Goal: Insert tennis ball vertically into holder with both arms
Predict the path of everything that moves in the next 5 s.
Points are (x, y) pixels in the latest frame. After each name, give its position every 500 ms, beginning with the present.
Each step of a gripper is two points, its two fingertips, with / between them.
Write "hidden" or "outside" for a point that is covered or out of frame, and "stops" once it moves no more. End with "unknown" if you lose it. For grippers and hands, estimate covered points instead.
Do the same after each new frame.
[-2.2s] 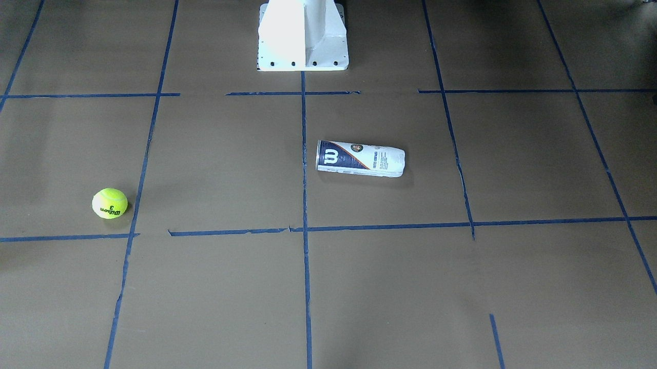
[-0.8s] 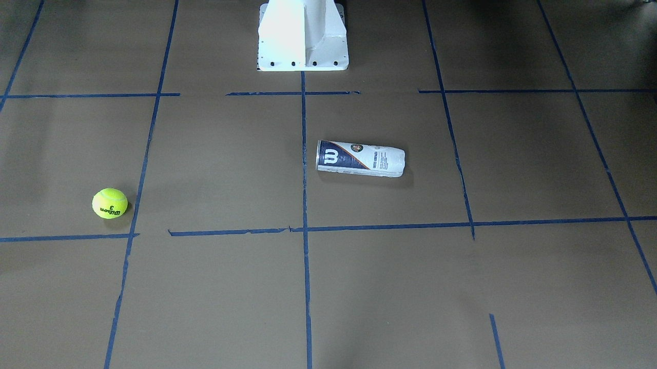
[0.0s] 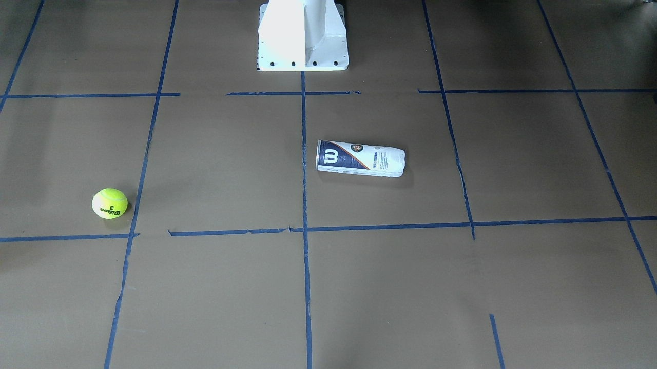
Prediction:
robot's left gripper: outside/(655, 101) outside/(639, 101) (629, 136)/(589, 114) (507, 152)/(477, 121) (388, 152)/(370, 120) (347, 155)/(341, 127) (330, 149)/(331, 123) (327, 157)/(328, 132) (329, 163)/(329, 139) (331, 169)/(331, 145) (334, 172)/(335, 151)

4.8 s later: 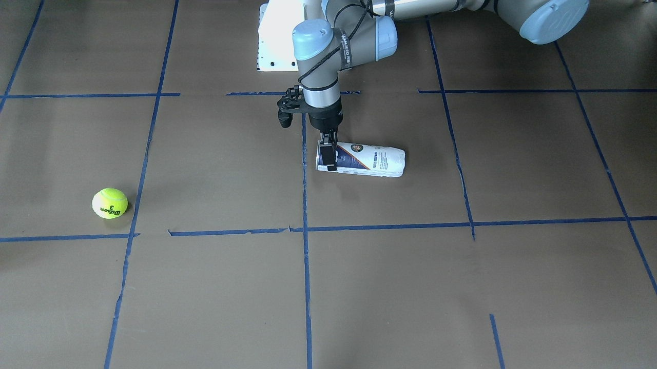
clear tennis ball can: (360, 159) (360, 160) (338, 159) (312, 158) (306, 155) (300, 151) (298, 148) (300, 145) stops
robot's left gripper: (332, 171)/(333, 148) (334, 172)/(336, 152) (319, 172)/(320, 155) (283, 166)/(274, 147) (280, 154)/(259, 132) (298, 154)/(275, 132) (311, 156)/(288, 134) (310, 152)/(287, 130) stops
robot's right gripper: outside outside outside outside outside (10, 170)/outside (62, 181)/(15, 198) (85, 194)/(40, 211) (101, 208)/(59, 224) (118, 203)/(77, 216) (126, 199)/(86, 211)

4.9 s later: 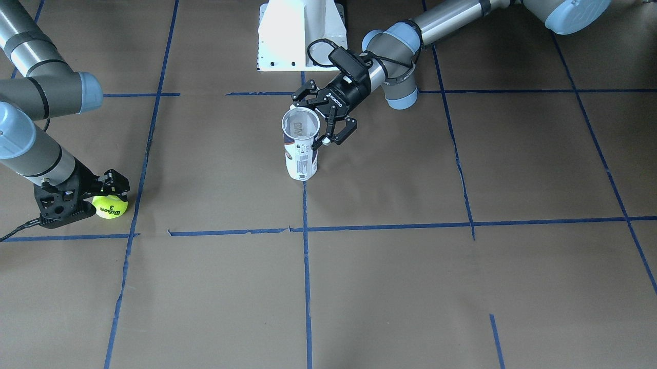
yellow tennis ball: (110, 203) (112, 203) (123, 197) (156, 176) (225, 143) (268, 124) (290, 114) (298, 146) (301, 164) stops
robot's right gripper: (124, 199)/(85, 211) (130, 197)/(93, 209) (132, 198)/(104, 208) (173, 174)/(144, 185) (247, 138)/(218, 150) (301, 116)/(273, 129) (308, 112)/(281, 124) (314, 106)/(276, 123) (309, 103)/(270, 121) (233, 145)/(192, 160) (112, 220)/(62, 232)

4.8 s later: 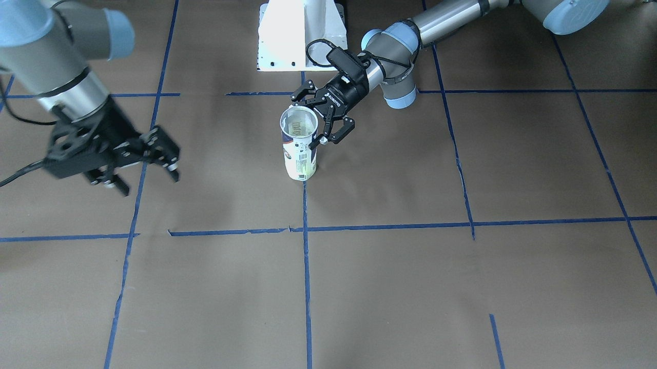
yellow tennis ball: hidden hidden hidden hidden hidden hidden hidden hidden hidden (144, 162) (201, 136)
robot's right gripper: (177, 180)/(131, 193) (29, 257)/outside outside outside outside outside outside outside (28, 247)/outside (139, 174)/(109, 190) (253, 111)/(225, 127)

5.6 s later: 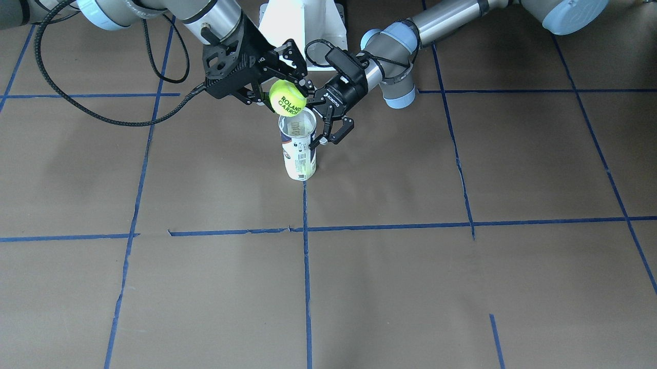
yellow tennis ball: (287, 97) (291, 102) (292, 104) (294, 118) (296, 131) (298, 145) stops
robot's left gripper: (307, 150)/(282, 126) (306, 149)/(282, 125) (306, 149)/(282, 125) (306, 149)/(281, 124) (308, 148)/(281, 121) (308, 134)/(280, 105) (310, 118)/(279, 85) (375, 148)/(338, 118) (467, 198)/(423, 178) (574, 231)/(527, 217) (654, 200)/(612, 191)
robot's right gripper: (305, 97)/(277, 110) (309, 104)/(281, 117) (311, 104)/(280, 117) (312, 100)/(273, 117) (282, 109)/(242, 125) (237, 124)/(195, 139) (194, 138)/(151, 152) (106, 165)/(61, 176) (10, 180)/outside outside outside

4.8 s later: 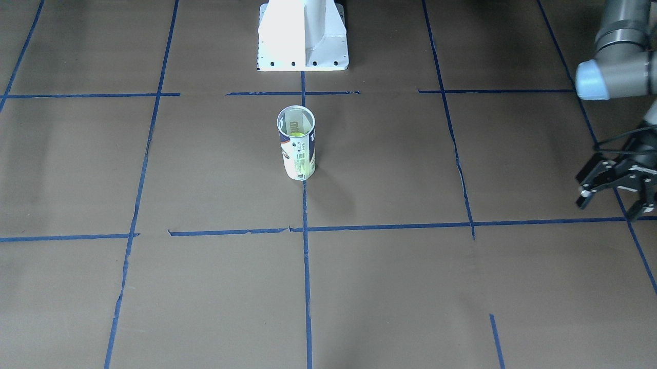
robot's left gripper: (625, 222)/(579, 210) outside/(646, 167) outside outside outside outside outside outside outside outside outside

